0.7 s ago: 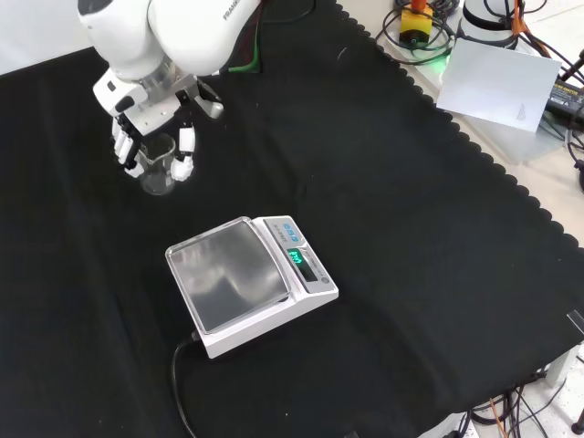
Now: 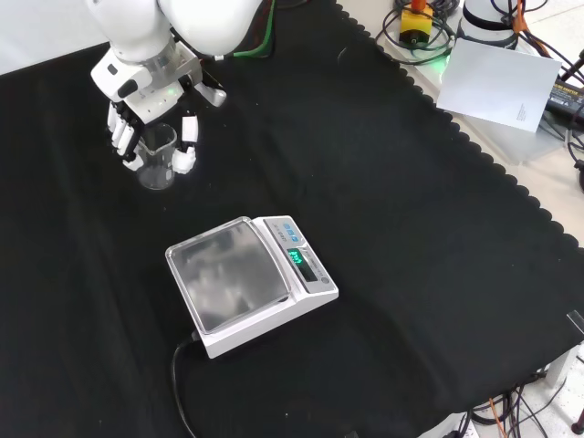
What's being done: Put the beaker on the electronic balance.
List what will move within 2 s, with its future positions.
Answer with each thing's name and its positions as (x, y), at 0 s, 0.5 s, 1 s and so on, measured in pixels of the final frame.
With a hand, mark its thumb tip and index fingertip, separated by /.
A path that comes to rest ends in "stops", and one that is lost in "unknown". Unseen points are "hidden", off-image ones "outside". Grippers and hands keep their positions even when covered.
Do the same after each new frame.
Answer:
clear glass beaker: (156, 157) (170, 183) (198, 207) (216, 226) (222, 242)
white robot hand: (178, 165)/(138, 165) (193, 188)/(152, 193) (219, 208)/(181, 220) (237, 226)/(199, 241) (241, 243)/(205, 260)

